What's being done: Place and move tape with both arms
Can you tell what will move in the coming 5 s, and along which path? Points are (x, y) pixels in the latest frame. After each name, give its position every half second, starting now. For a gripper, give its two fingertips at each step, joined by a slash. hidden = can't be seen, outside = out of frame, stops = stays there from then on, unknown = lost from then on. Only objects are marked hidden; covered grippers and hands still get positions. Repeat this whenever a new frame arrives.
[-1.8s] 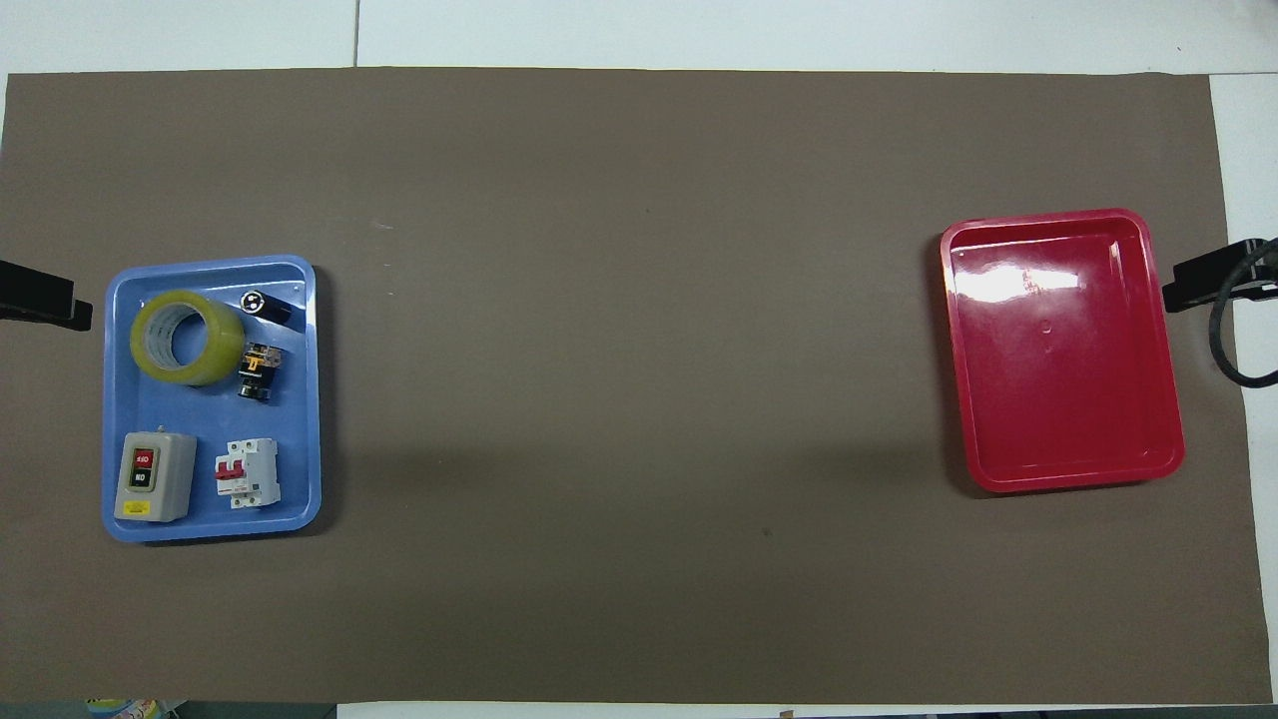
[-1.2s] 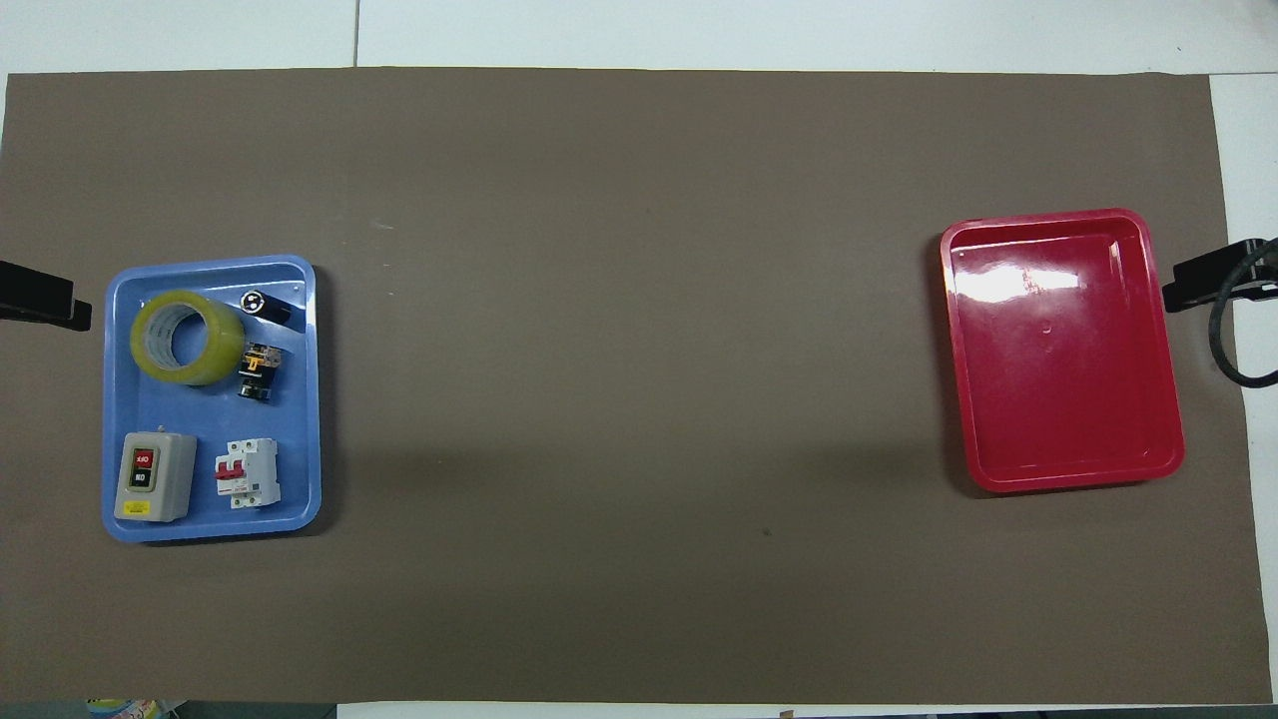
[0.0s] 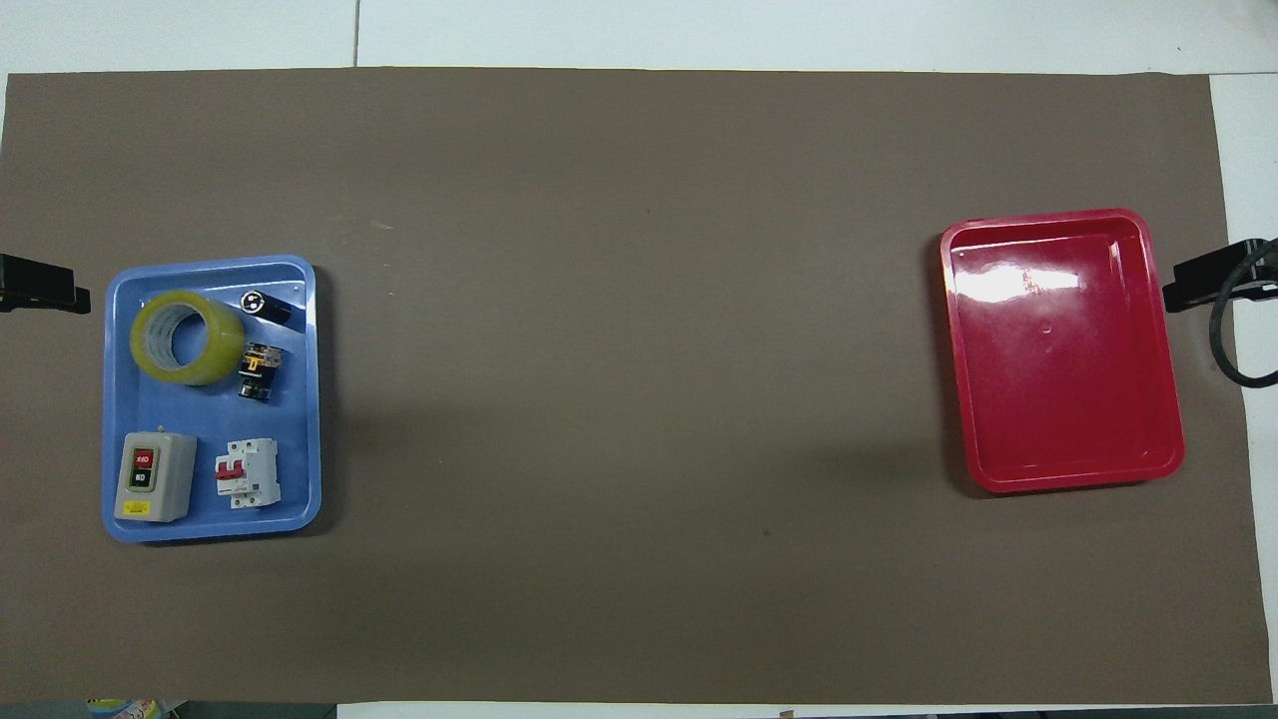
yellow tape roll: (186, 337) (186, 337) (186, 337) (187, 337) (188, 339) (161, 337) (159, 334) (336, 345) (534, 373) (618, 394) (641, 395)
robot's left gripper: (74, 300)/outside (114, 313)/(30, 332) (159, 314)/(86, 338) (173, 339)/(105, 364) (180, 349)/(126, 368) (160, 356)/(144, 361) (96, 347)/(77, 352) (299, 353)/(280, 358) (502, 372)/(485, 376) (608, 400)/(593, 403) (622, 382)/(571, 394)

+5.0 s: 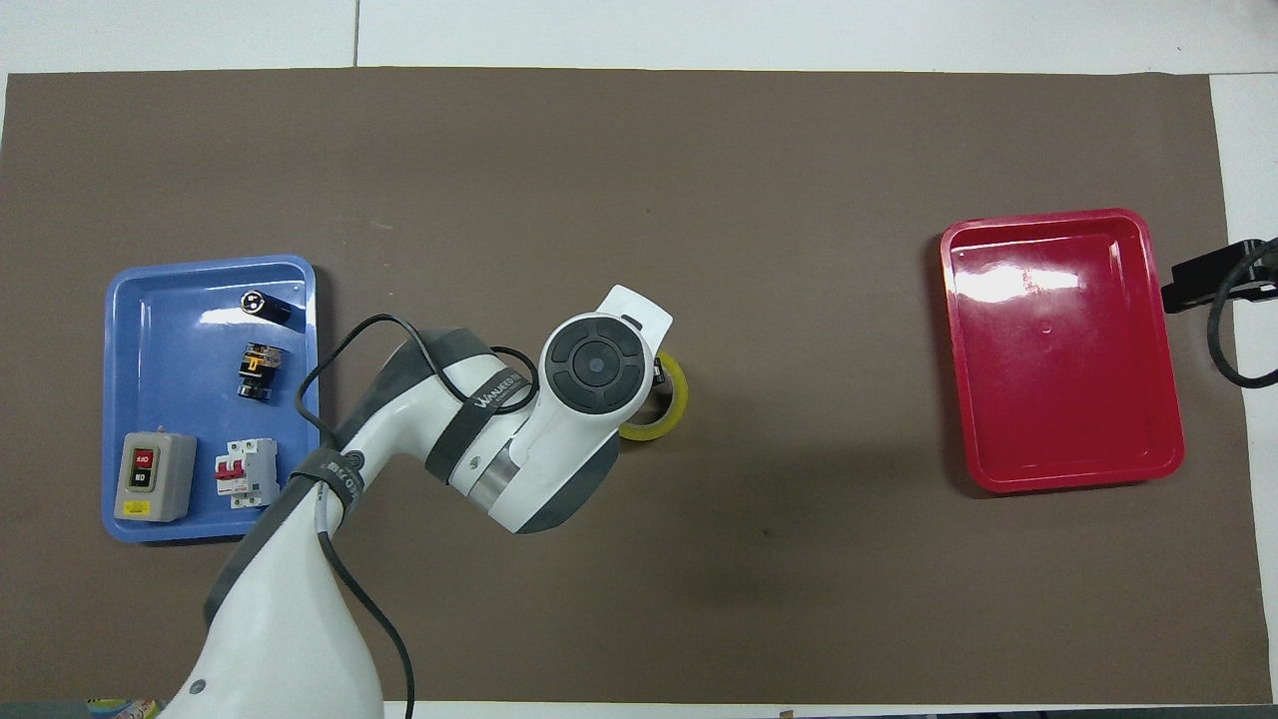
yellow tape roll: (641, 395) (641, 395) (641, 395) (641, 395) (641, 394) (706, 353) (871, 322) (1050, 329) (1065, 351) stops
robot's left gripper: (622, 382)/(571, 394) (439, 332)/(352, 341) (225, 320)/(129, 328) (67, 322)/outside (67, 335)/outside (69, 334)/outside (72, 329)/outside stops
robot's right gripper: outside/(1167, 303) (1087, 281)/(981, 297) (769, 320)/(687, 329) (702, 377)/(630, 386) (692, 386)/(650, 391) (693, 381)/(677, 382) (940, 304)/(923, 308) (1097, 315)/(1081, 319) (1098, 348)/(1083, 352) (1133, 320)/(1079, 334) (1219, 266)/(1123, 284)

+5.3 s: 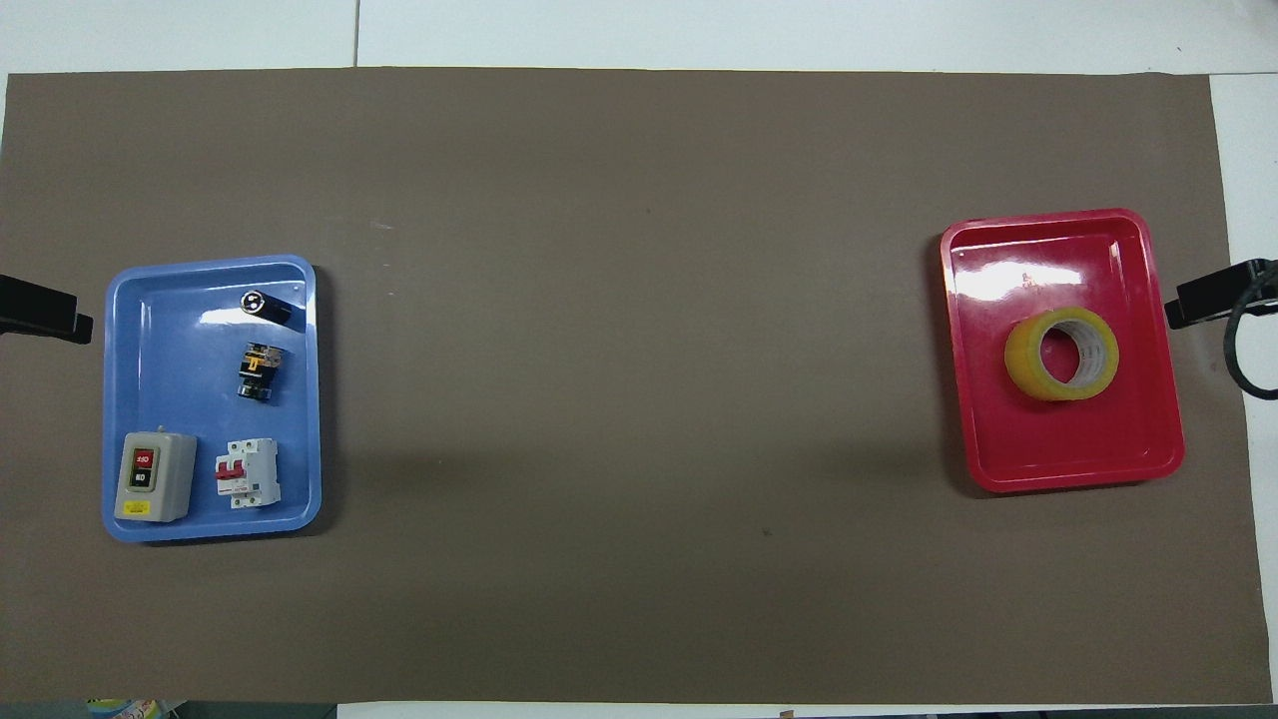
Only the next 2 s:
robot's right gripper: (1276, 306)/(1170, 319) outside/(1166, 303) outside/(1165, 299) (1267, 287)/(1153, 294) (1254, 299)/(1142, 305)

